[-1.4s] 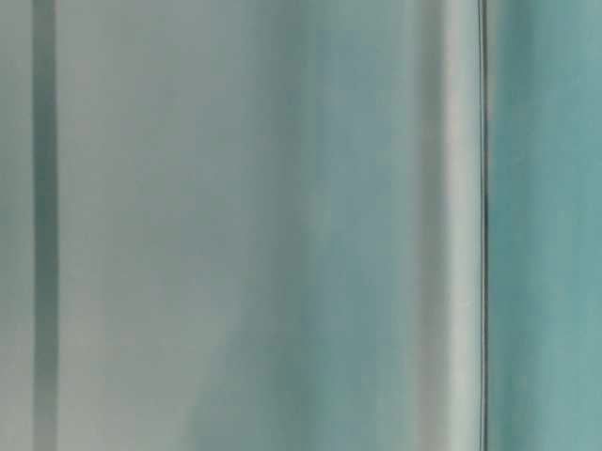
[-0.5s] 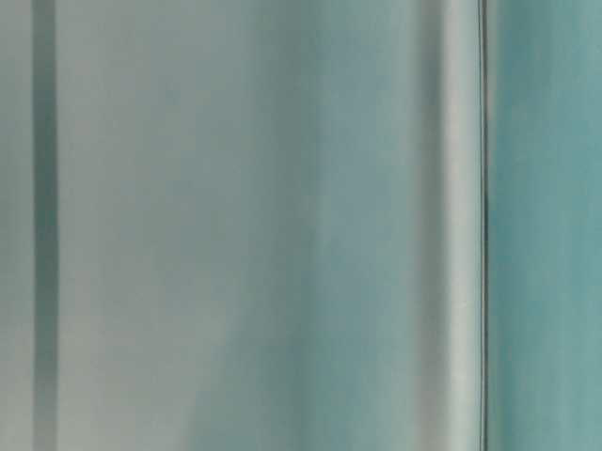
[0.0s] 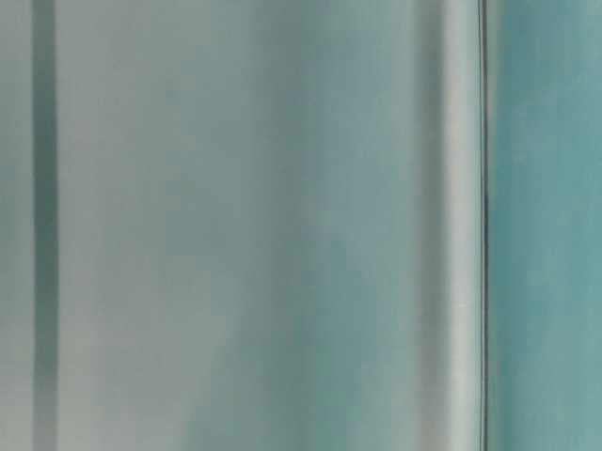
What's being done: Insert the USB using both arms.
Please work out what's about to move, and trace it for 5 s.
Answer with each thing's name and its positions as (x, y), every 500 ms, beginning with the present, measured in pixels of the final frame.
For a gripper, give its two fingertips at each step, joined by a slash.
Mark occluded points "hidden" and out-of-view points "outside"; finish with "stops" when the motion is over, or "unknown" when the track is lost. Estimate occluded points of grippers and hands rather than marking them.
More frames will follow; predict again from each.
right gripper: outside outside outside outside outside outside outside (572, 439)/(588, 449) (596, 412)/(600, 448) outside outside

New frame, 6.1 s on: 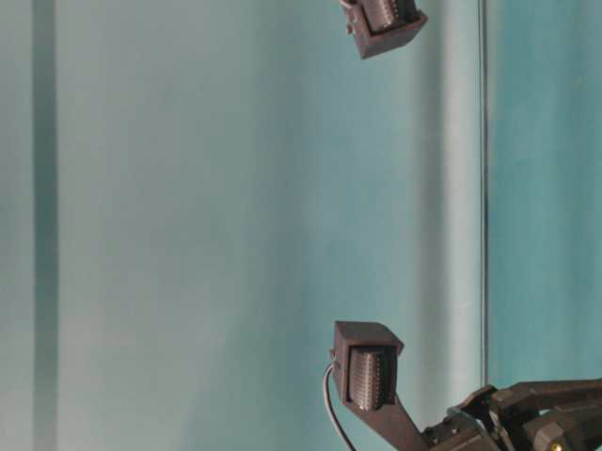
black cable with male USB plug: hidden hidden (523, 1) (417, 28) (315, 40) (305, 51) (336, 80) (343, 116) (351, 137) (362, 160) (369, 176)
black cable with female USB socket: hidden hidden (555, 431) (421, 440) (363, 422) (363, 337) (356, 276) (358, 251) (365, 234) (377, 230) (384, 230)
left gripper: outside outside outside (361, 39)/(382, 31) (306, 41)/(328, 34) (295, 54)/(320, 47) (323, 84)/(350, 77) (330, 121)/(359, 112) (337, 142)/(366, 133) (349, 166)/(378, 156) (357, 184)/(385, 174)
right gripper: outside outside (559, 438)/(569, 445) (410, 444)/(435, 448) (343, 418)/(381, 419) (342, 328)/(383, 326) (336, 269)/(376, 266) (338, 243)/(377, 241) (345, 227)/(384, 226) (357, 222)/(397, 221) (363, 222)/(404, 222)

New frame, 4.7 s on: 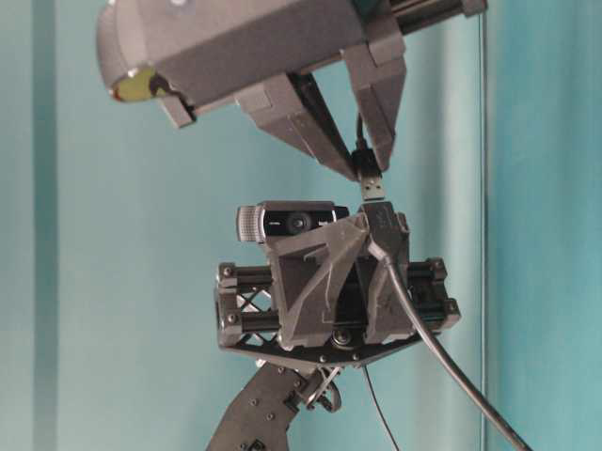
black cable with male USB plug: (368, 173) (368, 177) (369, 177) (371, 177) (376, 177) (381, 177) (381, 183) (380, 179) (380, 174) (376, 172) (361, 168)
black cable with female USB socket: (383, 229) (385, 231) (386, 228) (386, 225) (389, 221) (395, 213) (397, 221) (397, 220) (396, 214) (391, 212) (373, 209)
left gripper: (356, 179)/(384, 169) (356, 184)/(384, 174) (356, 184)/(385, 174) (358, 184)/(387, 174) (362, 185)/(392, 175) (368, 188)/(398, 179) (366, 194)/(400, 186) (366, 191)/(401, 184) (366, 186)/(400, 180) (363, 185)/(397, 179) (346, 181)/(449, 169)
right gripper: (362, 221)/(403, 221) (364, 222)/(405, 222) (365, 220)/(405, 220) (365, 217)/(406, 217) (368, 213)/(407, 213) (374, 200)/(412, 201) (373, 202)/(414, 203) (372, 200)/(413, 201) (372, 194)/(411, 194) (367, 192)/(407, 192) (347, 188)/(388, 188)

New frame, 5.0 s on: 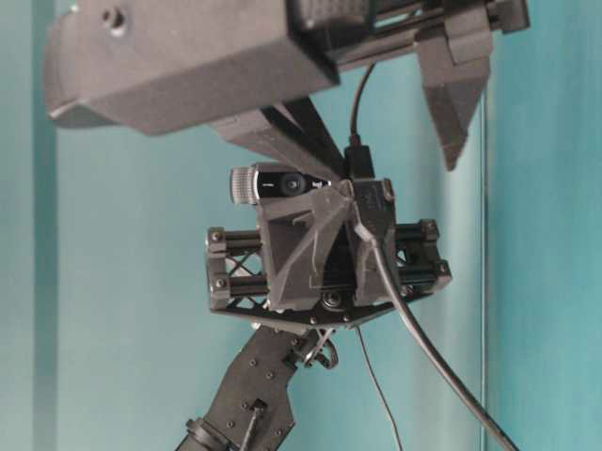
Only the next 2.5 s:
black cable with male USB plug: (360, 168) (382, 159) (506, 169) (562, 162) hidden hidden
black cable with female USB socket: (373, 209) (394, 199) (520, 213) (577, 211) hidden hidden
left gripper: (345, 181)/(450, 169) (229, 154)/(337, 154) (165, 59)/(241, 74) (175, 3)/(218, 14) (193, 0)/(218, 7) outside
right gripper: (346, 188)/(388, 188) (372, 178)/(409, 179) (513, 194)/(529, 194) (585, 187)/(589, 184) (600, 166)/(600, 166) (548, 195)/(551, 197)

